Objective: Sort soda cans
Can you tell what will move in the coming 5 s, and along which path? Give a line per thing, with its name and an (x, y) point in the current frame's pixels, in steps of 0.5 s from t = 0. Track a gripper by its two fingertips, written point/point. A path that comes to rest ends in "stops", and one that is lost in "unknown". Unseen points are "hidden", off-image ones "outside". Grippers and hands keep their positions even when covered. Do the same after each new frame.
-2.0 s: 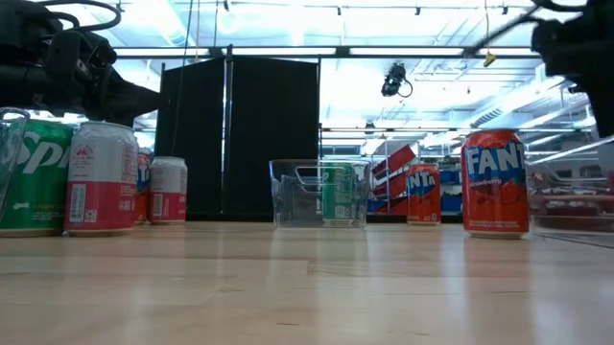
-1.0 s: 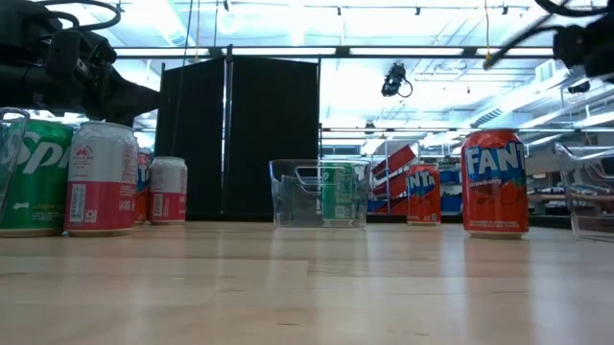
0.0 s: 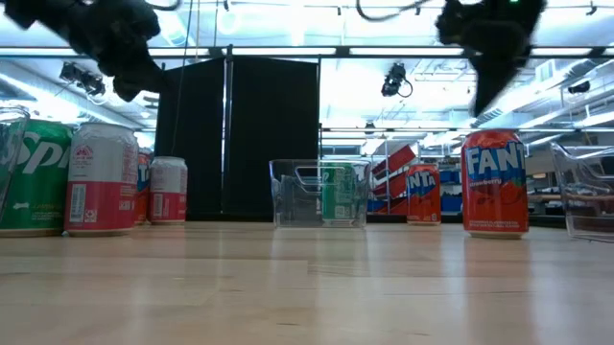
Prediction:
red Fanta can: (133, 187) (133, 187) (133, 187) (133, 187) (133, 187) (133, 187) (133, 187) (142, 147) (152, 98) (149, 64) hidden
robot's left gripper: (177, 93)/(177, 92) (136, 113)/(137, 112) (107, 134)/(109, 133) (123, 131)/(135, 130) (120, 140)/(137, 140) (119, 155)/(138, 155) (119, 167)/(136, 166) (126, 150)/(137, 149) (142, 85)/(151, 79) (137, 42)/(138, 23) outside
robot's right gripper: (468, 116)/(468, 116) (352, 77)/(352, 77) (346, 75)/(346, 75) (346, 76)/(346, 76) (348, 79)/(348, 80) (347, 78)/(348, 79) (347, 78)/(347, 78) (347, 78)/(347, 78) (347, 78)/(347, 78) (347, 78)/(347, 78) (352, 94)/(353, 94)

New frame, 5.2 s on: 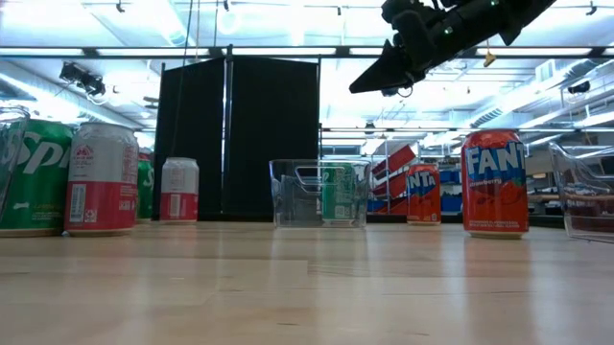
robot's left gripper: outside outside outside outside outside outside outside outside (103, 56)/(142, 38) (86, 90)/(122, 84) (83, 139)/(118, 132)
robot's right gripper: (350, 89)/(350, 89) (342, 70)/(342, 71) stops

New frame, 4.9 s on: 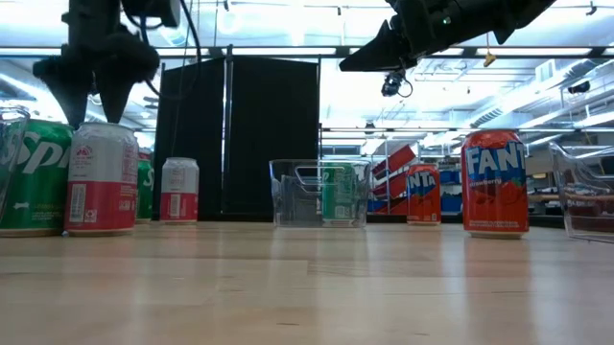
red Fanta can: hidden hidden (114, 172) (114, 103) (71, 58) hidden hidden hidden hidden hidden hidden
robot's left gripper: (80, 130)/(114, 125) (86, 162)/(122, 153) (94, 167)/(116, 161) (110, 86)/(127, 74) (81, 59)/(79, 35) outside outside outside outside outside outside
robot's right gripper: (341, 67)/(341, 68) (341, 67)/(341, 68) (341, 67)/(341, 67) (341, 67)/(341, 67) (341, 67)/(341, 67) (341, 67)/(341, 68) (341, 67)/(341, 68) (334, 82)/(334, 82) stops

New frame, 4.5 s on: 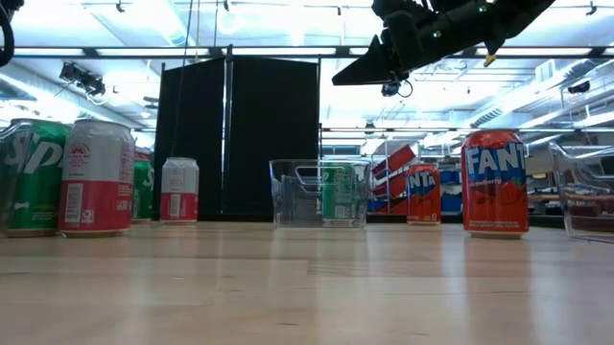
robot's left gripper: outside outside outside outside/(5, 61) (121, 59)/(128, 41) (169, 66)/(171, 66) (216, 44)/(216, 43) (240, 46)/(239, 46) (237, 67)/(237, 67) (195, 84)/(195, 84) (159, 104)/(162, 104)
robot's right gripper: (333, 82)/(334, 82) (334, 82)/(334, 82) (334, 82)/(334, 82) (333, 81)/(333, 81) (333, 79)/(333, 79) (325, 80)/(325, 81) (320, 77)/(321, 79) (310, 77)/(311, 81) (277, 84)/(280, 92) (276, 82)/(281, 93) (302, 65)/(307, 78)

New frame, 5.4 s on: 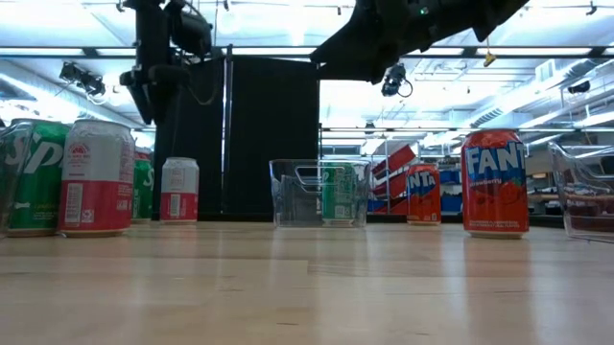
robot's left gripper: (148, 123)/(157, 124) (140, 137)/(152, 137) (135, 154)/(149, 156) (135, 157)/(149, 160) (135, 164)/(149, 167) (151, 161)/(164, 162) (137, 152)/(150, 154) (136, 160)/(146, 162) (147, 144)/(155, 145) (153, 143)/(153, 144) (158, 145)/(164, 146)

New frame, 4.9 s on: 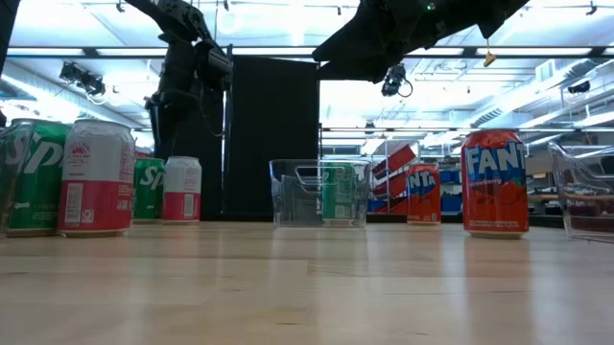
green Sprite can: (148, 191) (148, 191) (148, 191) (148, 190) (153, 185) (192, 148) (245, 118) (282, 126) (302, 152) (297, 178) (298, 184)
robot's left gripper: (158, 145)/(162, 146) (150, 145)/(160, 147) (144, 154)/(158, 153) (136, 170)/(149, 172) (143, 166)/(151, 169) (176, 136)/(187, 137) (226, 99)/(236, 95) (278, 117)/(284, 113) (286, 139)/(285, 140) (285, 165)/(282, 167) (291, 172)/(288, 174)
robot's right gripper: (314, 58)/(316, 75) (314, 58)/(316, 75) (314, 58)/(316, 75) (314, 58)/(316, 75) (314, 58)/(316, 75) (314, 59)/(316, 75) (321, 50)/(326, 65) (357, 57)/(363, 67) (361, 64)/(367, 75) stops

